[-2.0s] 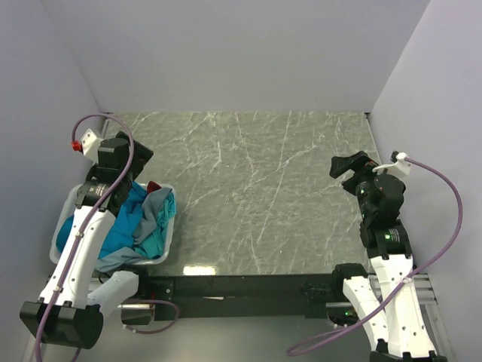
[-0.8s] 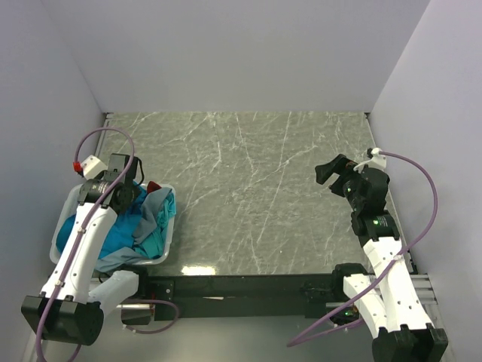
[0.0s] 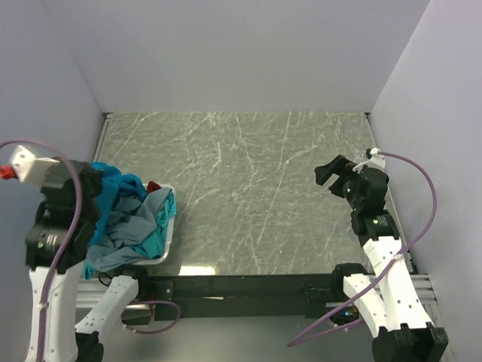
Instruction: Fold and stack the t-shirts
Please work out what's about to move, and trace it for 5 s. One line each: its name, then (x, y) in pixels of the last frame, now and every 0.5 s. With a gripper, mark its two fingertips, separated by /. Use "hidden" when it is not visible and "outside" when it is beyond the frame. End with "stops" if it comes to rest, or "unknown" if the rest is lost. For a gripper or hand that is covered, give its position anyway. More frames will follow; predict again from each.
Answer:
blue t-shirt: (102, 201) (104, 151) (186, 148) (255, 161) (251, 182) (248, 183) (247, 178) (248, 164) (277, 156) (286, 174) (281, 190)
robot's left gripper: (86, 162)/(86, 162) (85, 55)/(85, 55) outside (213, 141)/(213, 141) (202, 190)/(202, 190) (197, 193)/(197, 193) (192, 186)/(192, 186) (172, 134)/(172, 134) (155, 112)/(155, 112) (204, 99)/(204, 99) (196, 146)/(214, 134)
robot's right gripper: (317, 168)/(337, 177) (314, 168)/(334, 177) (325, 167)/(346, 177) (327, 169)/(348, 180) (294, 183)/(313, 190) (278, 191)/(291, 192) (293, 189)/(293, 189) (327, 148)/(327, 148) (400, 126)/(400, 126) (398, 103)/(398, 103) (325, 147)/(346, 154)

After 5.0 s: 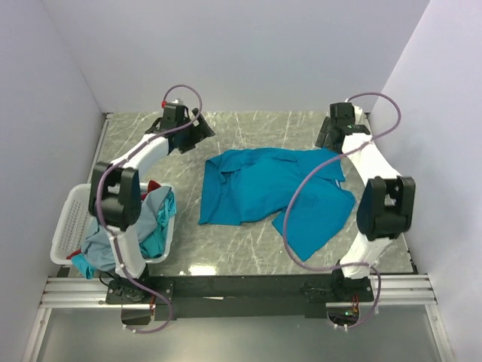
blue t-shirt: (280, 192) (280, 192) (280, 192) (280, 192) (280, 192) (280, 192) (280, 192) (280, 192) (275, 185) (293, 161) (318, 147)
robot's left gripper: (196, 146)/(214, 134) (205, 184)/(227, 176) (195, 219)/(218, 210) (195, 222)/(206, 217) (199, 221)/(199, 221) (199, 212)/(199, 212) (199, 210)/(199, 210) (198, 212)/(198, 212) (203, 201)/(203, 201) (210, 143)/(210, 143) (175, 90)/(175, 90)
robot's right gripper: (324, 146)/(345, 153) (310, 177)/(331, 187) (311, 181)/(331, 190) (311, 182)/(331, 191) (311, 183)/(331, 192) (289, 227)/(311, 231) (288, 254)/(309, 258) (300, 254)/(301, 254) (307, 218)/(307, 218) (349, 140)/(349, 140) (447, 99)/(447, 99)

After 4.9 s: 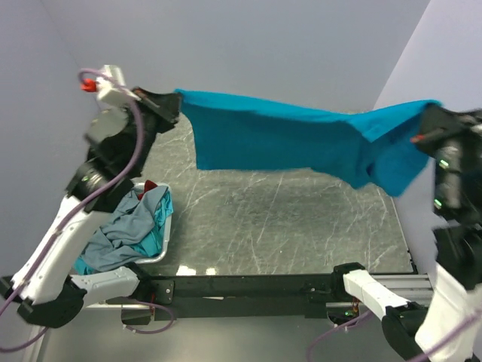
blue t-shirt: (316, 141) (331, 188) (291, 193) (266, 198) (264, 190) (265, 195) (265, 199) (265, 203) stops
robot's left gripper: (181, 93)/(181, 93) (156, 92)/(156, 92) (184, 81)/(184, 81) (198, 134)/(198, 134) (199, 126)/(199, 126) (194, 140)/(194, 140) (187, 146)/(187, 146) (182, 160)/(182, 160) (173, 166)/(193, 154) (189, 174)/(210, 164) (188, 202)/(209, 191)
robot's right gripper: (428, 99)/(428, 99) outside (441, 88)/(441, 88) (322, 113)/(322, 113) (303, 124)/(303, 124) (311, 143)/(311, 143) (317, 163)/(317, 163) (319, 182)/(319, 182) (309, 202)/(323, 205) (271, 195)/(281, 193) (276, 192)/(286, 191)

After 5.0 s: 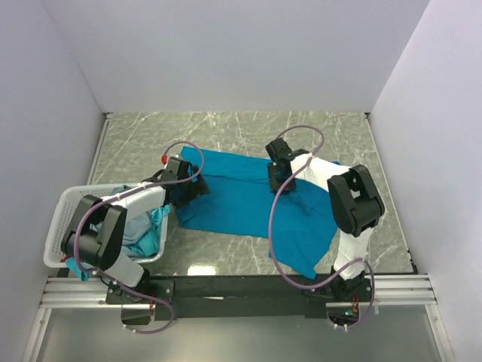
robot's left gripper: (188, 202)/(209, 192) (188, 202)/(208, 191) (187, 205)/(208, 194) (187, 206)/(208, 196) (184, 206)/(206, 196) (183, 208)/(205, 197) stops
robot's right gripper: (275, 192)/(285, 192) (283, 192)/(289, 191) (287, 192)/(287, 192) (283, 194)/(283, 194) (288, 194)/(289, 194) (286, 196)/(289, 196) (287, 202)/(290, 202) (289, 200)/(289, 200) stops

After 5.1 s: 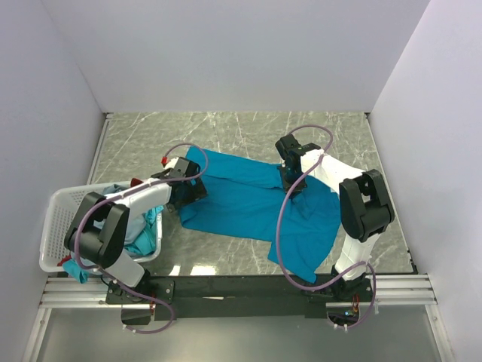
blue t-shirt: (267, 207) (265, 207) (264, 207) (257, 205) (255, 205) (255, 205) (254, 205) (253, 205) (252, 203) (254, 198) (260, 192)
robot's left gripper: (180, 206)/(202, 196) (194, 164)/(216, 154) (190, 169)/(210, 160) (176, 169)/(195, 158) (175, 169)/(195, 158) (175, 169)/(195, 159) (174, 169)/(194, 159) (172, 169)/(191, 158) (171, 170)/(191, 159) (172, 170)/(191, 159) (178, 168)/(197, 157)
robot's right gripper: (290, 197)/(290, 197) (288, 196)/(288, 196) (288, 199)/(289, 199) (281, 197)/(282, 197) (277, 197)/(277, 197) (272, 198)/(272, 198) (260, 198)/(266, 199) (272, 184)/(292, 187) (291, 170)/(310, 175) (300, 158)/(319, 161) (305, 154)/(324, 154)

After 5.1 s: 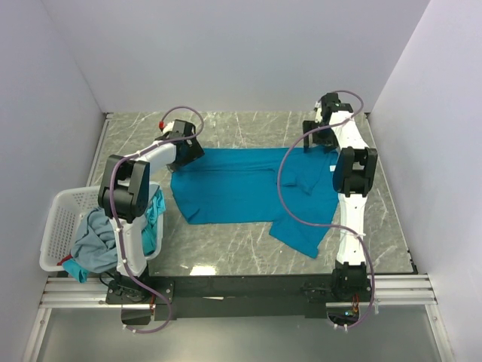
robot's left gripper: (178, 168)/(198, 157) (179, 164)/(200, 154) (188, 188)/(212, 180) (192, 205)/(211, 201) (195, 208)/(209, 205) (197, 208)/(206, 206) (194, 211)/(200, 210) (190, 211)/(190, 211) (185, 214)/(185, 214) stops
robot's right gripper: (305, 152)/(324, 153) (314, 143)/(335, 143) (294, 162)/(318, 166) (305, 190)/(328, 198) (308, 195)/(332, 202) (308, 196)/(332, 203) (308, 197)/(331, 204) (307, 198)/(331, 205) (295, 233)/(318, 242) (302, 245)/(320, 254) (309, 245)/(309, 245)

